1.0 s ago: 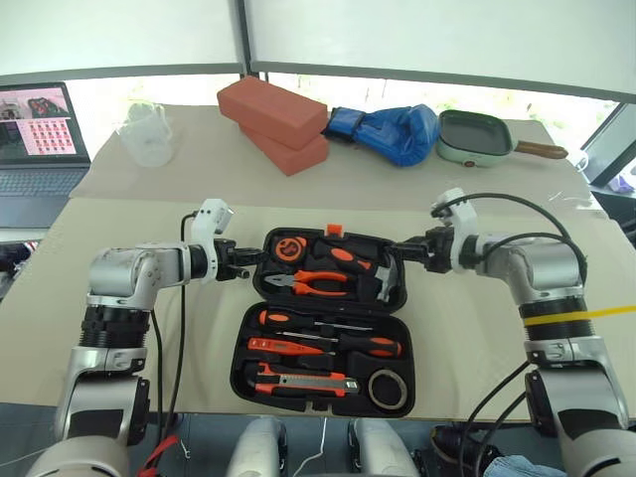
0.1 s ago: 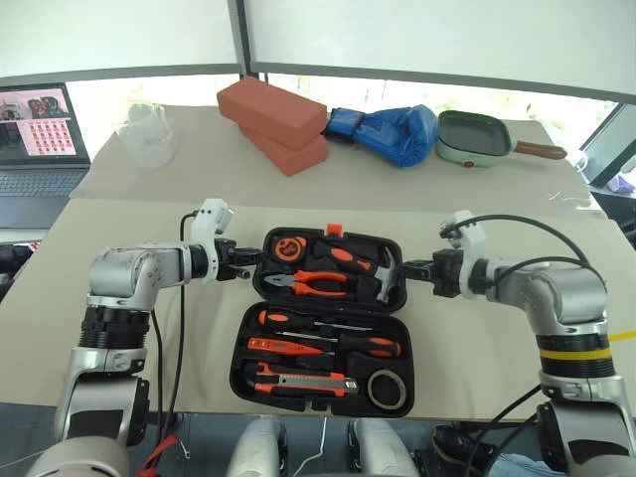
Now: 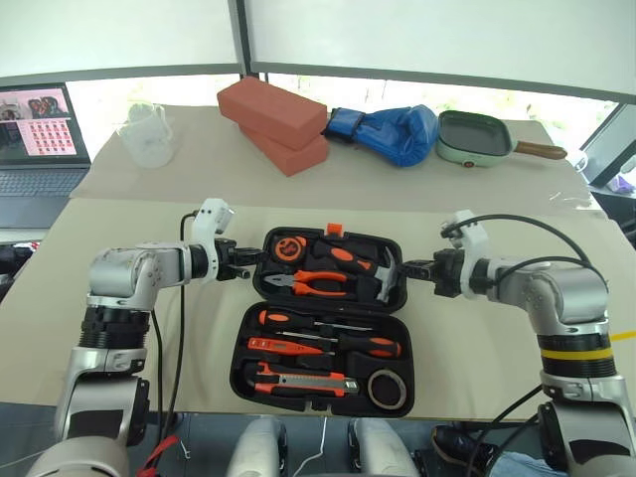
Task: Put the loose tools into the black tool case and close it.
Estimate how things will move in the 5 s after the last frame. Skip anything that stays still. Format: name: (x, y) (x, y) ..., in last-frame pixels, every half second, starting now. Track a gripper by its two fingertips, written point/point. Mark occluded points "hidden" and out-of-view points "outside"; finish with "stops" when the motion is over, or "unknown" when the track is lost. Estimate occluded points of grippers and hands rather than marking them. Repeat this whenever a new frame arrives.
black tool case: (326, 323) (332, 285) (334, 241) (324, 268) (323, 280) (330, 284) (337, 288) stops
left gripper: (267, 253)/(266, 258) (264, 229)/(263, 234) (261, 196)/(262, 202) (243, 233)/(247, 238) (233, 254)/(244, 264) (247, 267)/(252, 275) (260, 280)/(259, 285) (298, 255)/(296, 259) (327, 287)/(325, 292) stops
right gripper: (399, 266)/(399, 271) (401, 231)/(402, 236) (410, 198)/(409, 204) (409, 243)/(404, 249) (403, 280)/(396, 288) (394, 296)/(390, 302) (384, 313)/(385, 317) (391, 311)/(392, 314) (365, 320)/(366, 324) (367, 327)/(368, 330) (370, 323)/(371, 326)

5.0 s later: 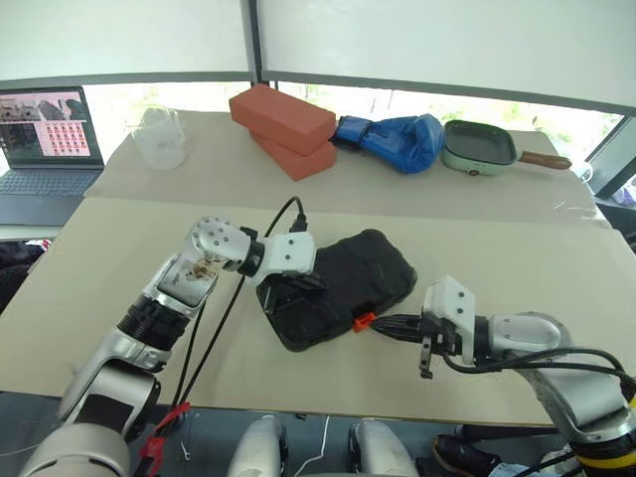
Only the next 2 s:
right gripper: (370, 323)/(371, 326) (370, 324)/(371, 327) (366, 346)/(367, 349) (358, 326)/(358, 329) (363, 317)/(363, 320)

